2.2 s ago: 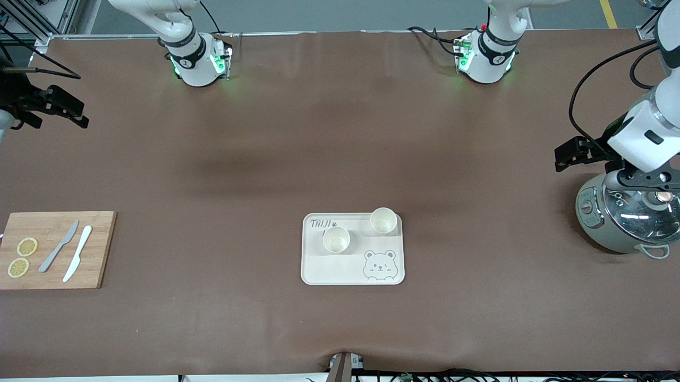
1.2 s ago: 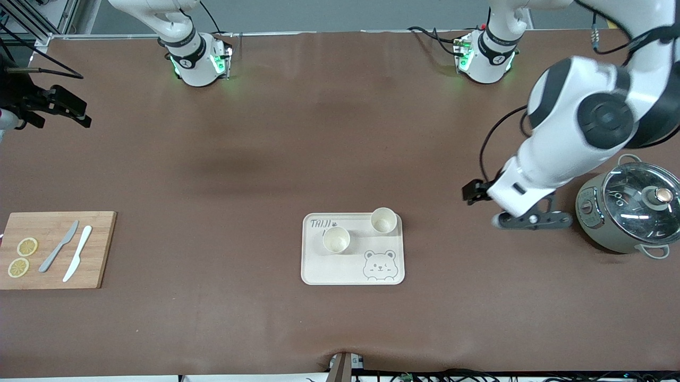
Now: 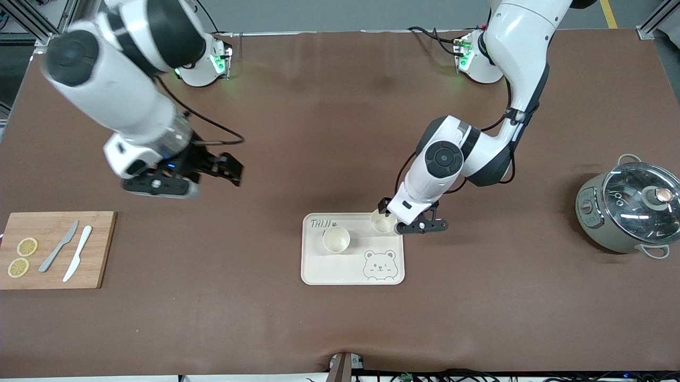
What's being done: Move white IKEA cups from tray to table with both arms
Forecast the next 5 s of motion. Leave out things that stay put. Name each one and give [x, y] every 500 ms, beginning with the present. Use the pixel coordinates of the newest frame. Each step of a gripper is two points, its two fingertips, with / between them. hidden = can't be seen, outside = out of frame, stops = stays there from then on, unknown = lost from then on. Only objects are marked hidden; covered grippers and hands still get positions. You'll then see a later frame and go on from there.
white cup: [336, 240] [336, 240] [336, 240] [336, 240] [336, 240] [336, 240] [336, 240] [336, 240] [333, 239] [327, 234] [321, 227]
white cup: [384, 221] [384, 221] [384, 221] [387, 220] [404, 218] [421, 216] [444, 209] [482, 184] [490, 172] [492, 170] [495, 169]
robot's left gripper: [386, 213]/[416, 211] [385, 216]/[414, 214] [383, 219]/[411, 218] [387, 221]/[405, 218] [395, 221]/[396, 221] [418, 224]/[419, 223] [454, 209]/[455, 209] [493, 186]/[495, 186] [501, 175]/[502, 175] [493, 174]/[495, 174] [502, 174]/[503, 174]
robot's right gripper: [201, 180]/[238, 182] [272, 206]/[305, 211] [287, 229]/[318, 233] [299, 236]/[329, 240] [302, 236]/[332, 239] [307, 236]/[336, 239] [308, 238]/[336, 240] [313, 240]/[333, 241] [323, 242]/[324, 242] [324, 242]/[325, 242] [313, 230]/[315, 230]

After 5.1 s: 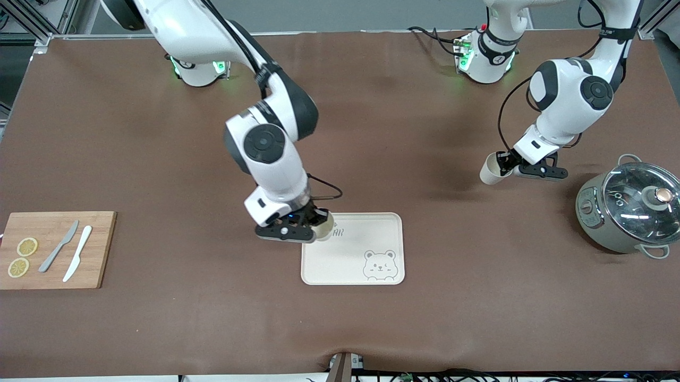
white cup: [320, 226] [236, 208] [156, 197] [141, 207] [154, 222] [161, 233] stops
robot's left gripper: [502, 174]/[503, 174] [498, 177]/[500, 177] [499, 181]/[500, 181] [499, 183]/[500, 183] [497, 184]/[504, 185] [498, 176]/[524, 179] [515, 185]/[546, 187] [538, 210]/[574, 208] [545, 208]/[583, 203] [569, 188]/[611, 186] [564, 173]/[608, 174]
robot's right gripper: [307, 227]/[308, 227] [221, 211]/[223, 211] [133, 204]/[134, 203] [124, 214]/[126, 214] [147, 229]/[148, 229] [153, 242]/[154, 241] [156, 244]/[157, 244] [148, 247]/[164, 240] [129, 250]/[157, 236] [95, 225]/[127, 212] [36, 157]/[79, 147]

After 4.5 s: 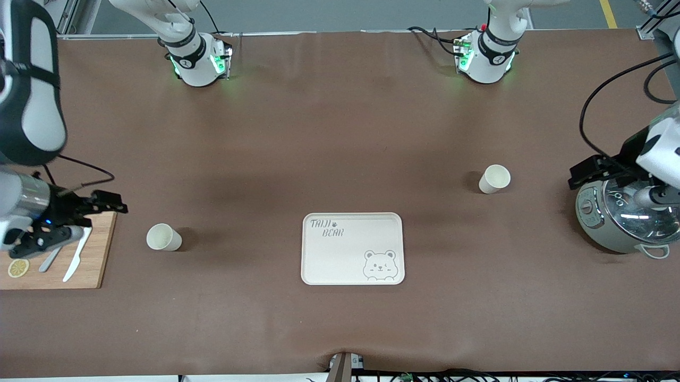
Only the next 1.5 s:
robot's left gripper: [570, 187]/[613, 185] [563, 173]/[607, 173] [552, 169]/[596, 171] [560, 176]/[606, 178]
robot's right gripper: [93, 223]/[126, 210] [33, 155]/[76, 145] [18, 141]/[63, 137] [19, 139]/[64, 137]

